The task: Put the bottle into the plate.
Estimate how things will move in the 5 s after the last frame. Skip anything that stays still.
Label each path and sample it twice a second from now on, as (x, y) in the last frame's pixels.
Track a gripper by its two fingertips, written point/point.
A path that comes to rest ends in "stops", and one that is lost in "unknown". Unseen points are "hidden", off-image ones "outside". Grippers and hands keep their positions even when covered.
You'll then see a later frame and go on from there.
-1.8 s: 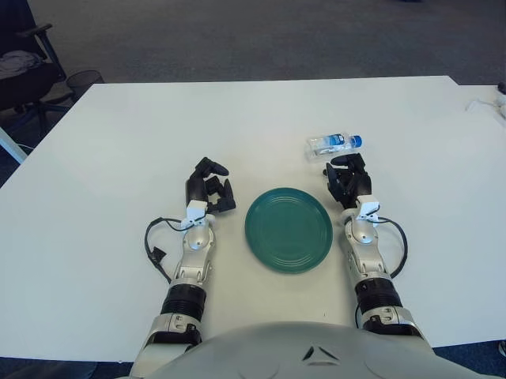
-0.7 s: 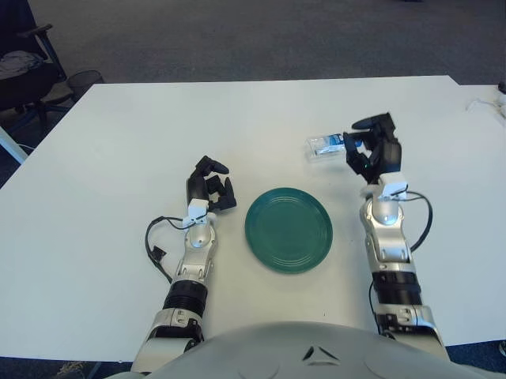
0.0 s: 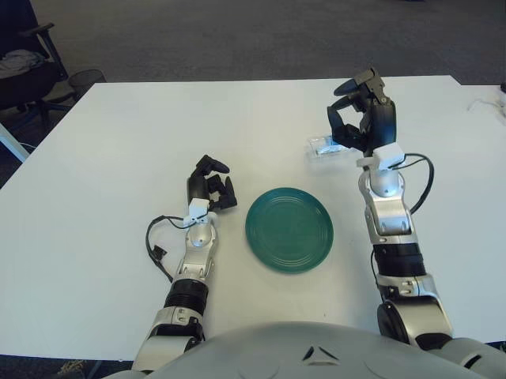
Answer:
right gripper: (329, 107)/(334, 93) (316, 131)/(312, 107) (308, 150)/(296, 114) (323, 151)/(302, 102) (333, 153)/(308, 104) (339, 151)/(317, 100) (343, 152)/(322, 103) (339, 159)/(318, 112) (335, 165)/(315, 121) (334, 166)/(313, 122) (329, 171)/(309, 126)

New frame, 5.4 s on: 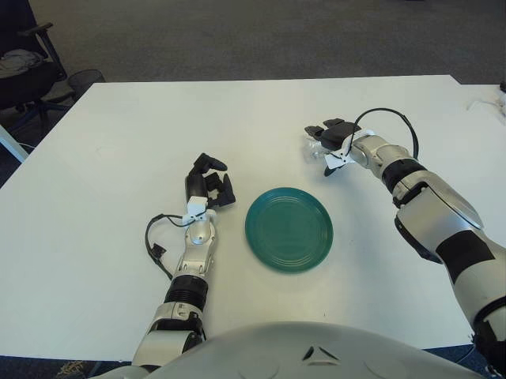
clear plastic bottle with blue cap: (331, 147) (329, 149) (329, 150) (330, 152) (332, 157) (331, 159) (329, 156) (321, 138) (308, 103) (301, 131) (294, 158)
right gripper: (325, 175)/(305, 129) (321, 176)/(304, 131) (320, 176)/(307, 136) (319, 176)/(309, 142) (319, 175)/(311, 149) (319, 175)/(310, 151) (317, 173)/(308, 149) (310, 157)/(299, 134) (297, 131)/(282, 96) (300, 157)/(276, 129) (303, 183)/(270, 162)

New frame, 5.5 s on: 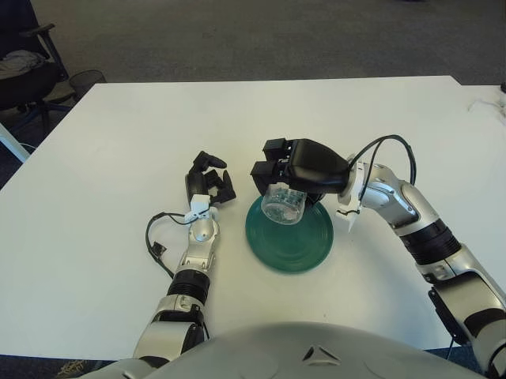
clear plastic bottle with blue cap: (288, 186) (288, 189) (288, 193) (288, 197) (285, 200) (284, 212) (292, 226) (300, 226) stops
right gripper: (306, 208)/(263, 195) (306, 212)/(264, 199) (305, 215)/(265, 203) (305, 219)/(266, 208) (301, 225)/(260, 208) (293, 235)/(250, 201) (296, 234)/(245, 192) (302, 228)/(248, 183) (304, 191)/(257, 142) (314, 126)/(292, 73) (329, 108)/(322, 72)

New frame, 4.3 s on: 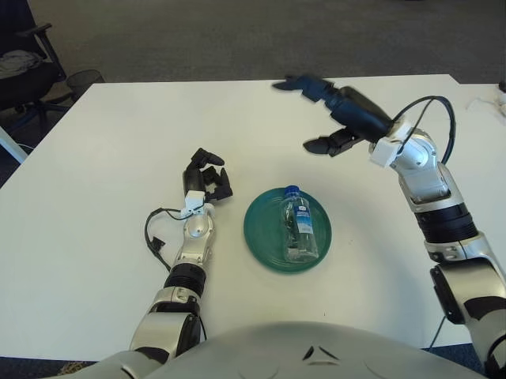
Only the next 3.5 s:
left gripper: (223, 168)/(224, 163) (225, 172)/(225, 167) (224, 174)/(225, 170) (224, 176)/(225, 171) stops
right gripper: (304, 145)/(273, 85) (329, 98)/(322, 54) (328, 122)/(323, 97) (319, 150)/(319, 139) (318, 164)/(324, 157) (317, 167)/(324, 159) (319, 166)/(327, 158) (323, 165)/(330, 157)

